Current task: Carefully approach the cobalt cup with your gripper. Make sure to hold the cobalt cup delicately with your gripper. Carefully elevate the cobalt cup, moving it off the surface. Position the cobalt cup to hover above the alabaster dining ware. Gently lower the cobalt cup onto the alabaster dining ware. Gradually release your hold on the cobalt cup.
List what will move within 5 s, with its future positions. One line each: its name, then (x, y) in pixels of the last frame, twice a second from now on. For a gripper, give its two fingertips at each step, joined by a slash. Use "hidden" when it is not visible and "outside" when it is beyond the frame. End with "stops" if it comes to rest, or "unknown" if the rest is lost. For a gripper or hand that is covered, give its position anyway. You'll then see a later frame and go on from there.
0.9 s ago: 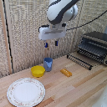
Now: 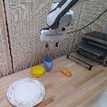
blue cup: (48, 64) (48, 64) (48, 64) (48, 64) (48, 64) (49, 60) (48, 53) (43, 46) (34, 46) (29, 57) (27, 72)
gripper: (56, 46)/(48, 47) (59, 53)/(51, 54) (58, 59)/(49, 60) (57, 63)/(49, 64) (55, 63)/(51, 64) (53, 60)/(52, 60) (54, 51)/(54, 51) (49, 44)/(48, 44) (41, 44)/(40, 44) (36, 53)/(35, 53) (33, 67)/(32, 68)

